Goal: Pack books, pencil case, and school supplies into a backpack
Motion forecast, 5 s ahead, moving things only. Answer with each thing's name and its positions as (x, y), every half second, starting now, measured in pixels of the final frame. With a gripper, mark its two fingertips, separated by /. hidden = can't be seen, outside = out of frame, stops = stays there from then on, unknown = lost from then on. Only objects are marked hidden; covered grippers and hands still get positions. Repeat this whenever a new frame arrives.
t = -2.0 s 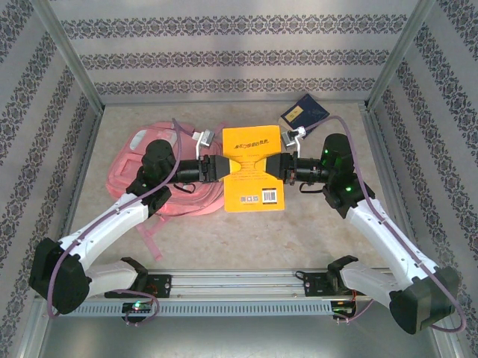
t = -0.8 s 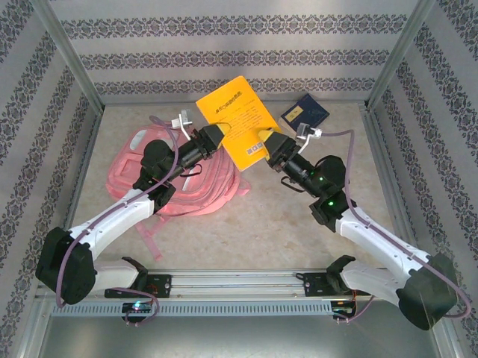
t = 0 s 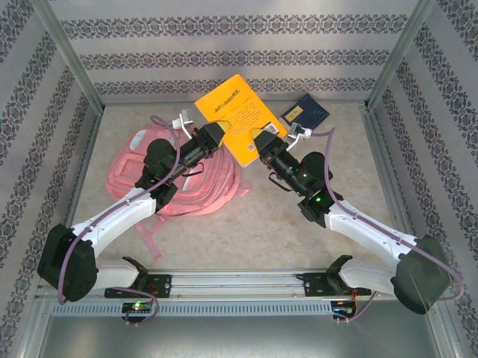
yellow book: (240, 121) (279, 157) (291, 179) (295, 185) (293, 192) (296, 187) (287, 171) (277, 162) (275, 160) (272, 167) (258, 169)
pink backpack: (174, 169) (174, 169) (174, 169) (182, 169) (208, 173) (214, 174) (214, 174) (217, 175) (220, 175) (220, 175) (214, 171)
robot's left gripper: (221, 117)/(220, 115) (205, 126)/(214, 119) (187, 141)/(202, 137) (206, 147)/(206, 147) (244, 160)/(244, 160) (235, 135)/(236, 135) (230, 131)/(230, 131) (242, 132)/(260, 133) (239, 146)/(253, 148) (242, 140)/(242, 141) (211, 118)/(211, 119)
robot's right gripper: (252, 131)/(253, 133) (284, 163)/(286, 165) (294, 186)/(297, 187) (301, 185)/(304, 187) (297, 194)/(300, 196) (304, 190)/(307, 191) (285, 171)/(287, 174) (274, 158)/(275, 162) (274, 158)/(275, 161) (276, 166)/(277, 169) (267, 169)/(269, 171)

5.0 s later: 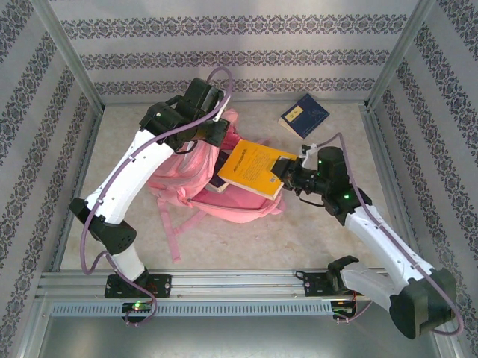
yellow book: (258, 169) (236, 165) (220, 163) (205, 162) (196, 161) hidden hidden hidden hidden hidden hidden
pink backpack: (214, 171) (213, 170) (211, 169) (208, 168) (204, 167) (198, 167) (192, 167) (187, 164) stops
robot's left gripper: (211, 118)/(211, 119) (210, 117)/(210, 117) (211, 112)/(211, 112) (211, 112)/(211, 112) (209, 113)/(209, 113) (220, 140)/(220, 140) (216, 156)/(217, 156) (206, 148)/(223, 144) (200, 152)/(216, 148) (194, 156)/(210, 152) (186, 157)/(202, 153)
robot's right gripper: (267, 169)/(268, 171) (242, 166)/(244, 169) (219, 157)/(220, 160) (200, 156)/(207, 165) (216, 157)/(227, 167) (291, 146)/(291, 146) (305, 139)/(306, 140) (304, 120)/(304, 120) (304, 135)/(304, 135) (297, 144)/(298, 144) (326, 124)/(327, 125)

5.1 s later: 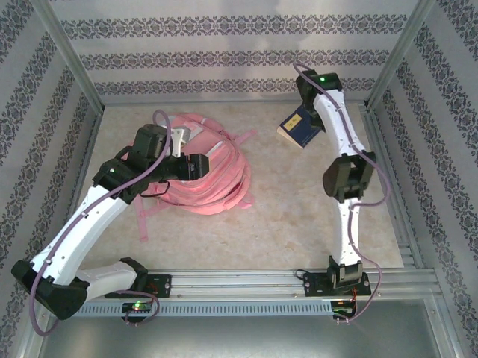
navy blue book with yellow label: (302, 125) (302, 125) (302, 128) (301, 135) (301, 141) (297, 159) (291, 185) (285, 210) (284, 216) stops
robot's left gripper: (186, 157)/(202, 153) (188, 167)/(203, 163) (194, 167)/(209, 162) (198, 168)/(213, 164) (200, 173)/(215, 168) (198, 170)/(213, 166) (200, 169)/(215, 165) (237, 178)/(251, 176) (262, 190)/(275, 190) (262, 196)/(274, 196) (264, 208)/(272, 208)
robot's right gripper: (337, 129)/(338, 129) (311, 155)/(319, 157) (302, 132)/(312, 134) (302, 139)/(313, 141) (301, 148)/(313, 149) (299, 178)/(311, 177) (288, 214)/(300, 213) (294, 212)/(306, 216) (302, 210)/(311, 218) (298, 215)/(305, 222) (294, 215)/(301, 221)

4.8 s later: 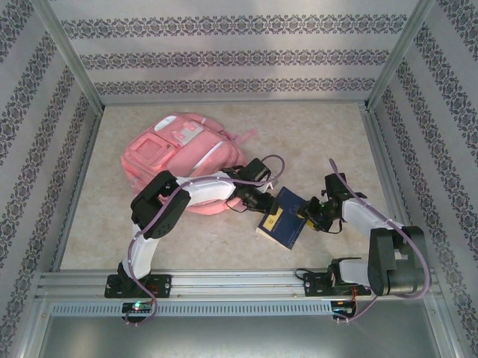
navy blue book with yellow label: (285, 218) (282, 218) (282, 204) (267, 174) (251, 171) (244, 174) (243, 175) (233, 157) (223, 139) (220, 130) (222, 126)
robot's left gripper: (266, 204)/(275, 204) (263, 209)/(270, 209) (255, 206)/(267, 204) (230, 169)/(244, 163) (222, 175)/(232, 170) (225, 163)/(225, 159) (225, 153)/(224, 151) (223, 153)/(222, 152) (198, 126)/(197, 125) (193, 118)/(192, 117) (198, 119)/(197, 118)
robot's right gripper: (297, 216)/(304, 222) (287, 212)/(293, 218) (286, 213)/(288, 215) (270, 171)/(271, 172) (254, 169)/(254, 169) (249, 172)/(249, 172) (248, 173)/(248, 174) (246, 170)/(246, 171) (253, 149)/(254, 154) (232, 138)/(231, 143) (229, 132)/(230, 135)

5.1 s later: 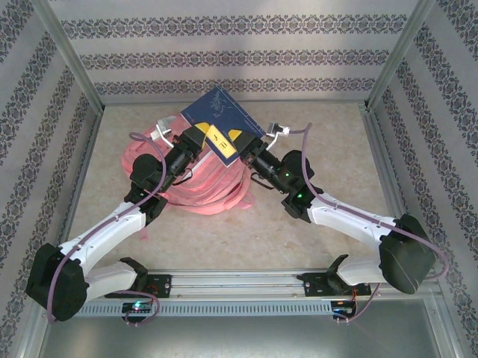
navy blue book with yellow label: (223, 125) (258, 150) (278, 181) (286, 185) (284, 186) (283, 186) (283, 186) (282, 186) (272, 177) (262, 168) (258, 164)
pink backpack: (187, 163) (187, 163) (187, 163) (187, 163) (187, 163) (187, 163) (190, 165) (196, 168) (198, 170) (200, 172) (201, 172)
robot's left gripper: (197, 119)/(196, 118) (201, 142)/(204, 136) (202, 151)/(217, 148) (196, 155)/(214, 156) (197, 155)/(213, 153) (197, 157)/(213, 156) (211, 159)/(211, 159) (208, 146)/(208, 146) (210, 146)/(215, 145) (222, 150)/(239, 151) (227, 156)/(245, 160)
robot's right gripper: (230, 133)/(230, 134) (270, 154)/(271, 155) (281, 184)/(283, 185) (289, 185)/(290, 186) (286, 186)/(288, 187) (286, 186)/(288, 188) (286, 189)/(287, 191) (284, 185)/(286, 187) (263, 170)/(265, 172) (255, 162)/(256, 164) (253, 162)/(254, 164)

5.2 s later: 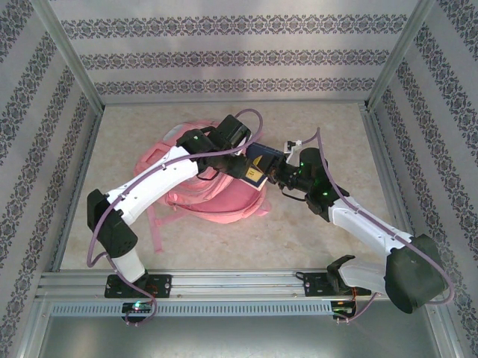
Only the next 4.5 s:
yellow book: hidden hidden (199, 172) (203, 173) (207, 174) (211, 175) hidden hidden hidden hidden
navy blue book with yellow label: (258, 164) (254, 166) (234, 175) (227, 168) (221, 160) (216, 154) hidden hidden hidden hidden
pink backpack: (201, 172) (202, 172) (204, 172) (207, 173) (210, 174) (214, 174) (226, 170) (232, 167) stops
robot's left gripper: (228, 155)/(240, 158) (219, 139)/(219, 139) (206, 129)/(207, 130) (216, 130)/(216, 130) (223, 130)/(223, 130) (234, 130)/(235, 130) (267, 139)/(270, 139) (267, 129)/(281, 127) (203, 157)/(219, 151) (203, 162)/(220, 161)
robot's right gripper: (253, 162)/(254, 164) (252, 164)/(253, 165) (239, 176)/(241, 177) (221, 161)/(222, 163) (207, 148)/(214, 158) (254, 154)/(260, 163) (294, 171)/(302, 175) (278, 194)/(290, 193) (271, 204)/(281, 202) (271, 204)/(282, 203)

